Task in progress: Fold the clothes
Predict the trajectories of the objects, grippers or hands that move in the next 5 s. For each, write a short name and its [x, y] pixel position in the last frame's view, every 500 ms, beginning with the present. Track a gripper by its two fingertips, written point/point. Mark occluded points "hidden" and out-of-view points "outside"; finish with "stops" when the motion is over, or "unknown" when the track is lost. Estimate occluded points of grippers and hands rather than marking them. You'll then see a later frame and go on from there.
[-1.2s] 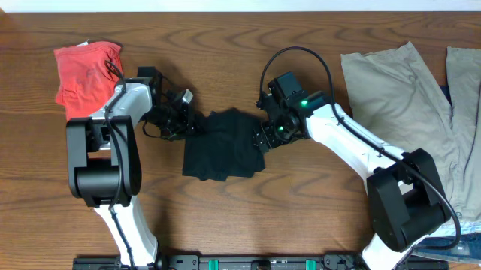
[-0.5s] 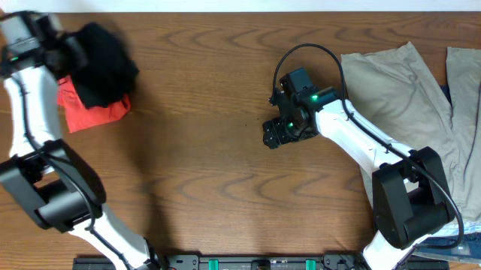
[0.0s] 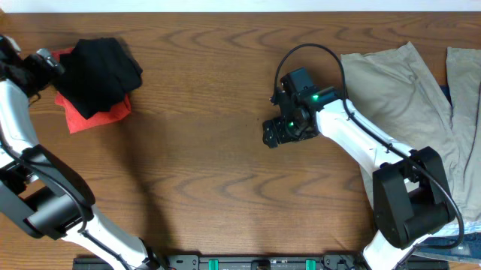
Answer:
robot's left gripper: [29, 85]/[58, 63] [130, 69]/[161, 58] [159, 136]/[194, 131] [153, 140]/[190, 137] [141, 143]/[181, 143] stops
robot's right gripper: [265, 141]/[292, 135] [293, 118]/[324, 122] [324, 138]/[357, 148] [329, 134]/[366, 138] [359, 150]/[399, 158] [356, 170]/[396, 178] [370, 184]/[409, 196] [381, 149]/[424, 159] [363, 148]/[403, 152] [359, 149]/[399, 151] [358, 149]/[399, 151]

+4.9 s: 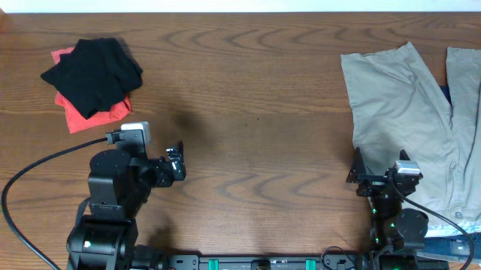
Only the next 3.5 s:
robot's left gripper: [142, 144]/[182, 143] [142, 144]/[182, 143] [128, 170]/[169, 167] [129, 153]/[169, 152] [133, 152]/[173, 152] stops

